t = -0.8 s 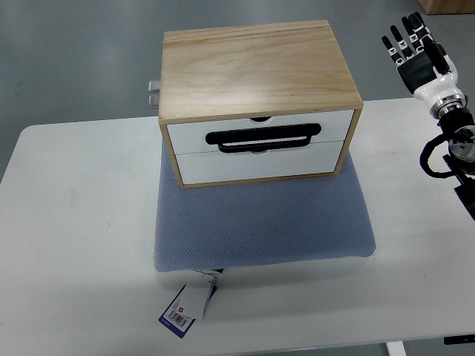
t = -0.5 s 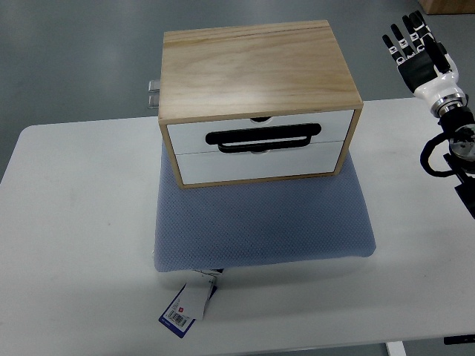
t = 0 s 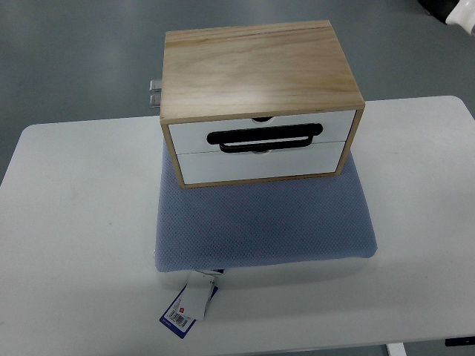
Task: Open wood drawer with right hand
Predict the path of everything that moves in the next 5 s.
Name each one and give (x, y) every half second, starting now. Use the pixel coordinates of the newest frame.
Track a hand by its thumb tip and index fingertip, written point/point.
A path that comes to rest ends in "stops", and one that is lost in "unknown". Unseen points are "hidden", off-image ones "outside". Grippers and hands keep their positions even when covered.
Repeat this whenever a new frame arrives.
white-fronted wooden drawer with black handle: (261, 132) (261, 132) (261, 132) (261, 132) (262, 138) (263, 145) (265, 152) (267, 158) (269, 162) stops
right robot hand: outside (287, 67)/(254, 6) (212, 136)/(189, 79) (225, 170)/(205, 119) (254, 187)/(228, 140) (280, 204)/(246, 161) (307, 220)/(264, 181) (310, 222)/(255, 182) (309, 222)/(243, 179) outside (432, 22)/(418, 0)

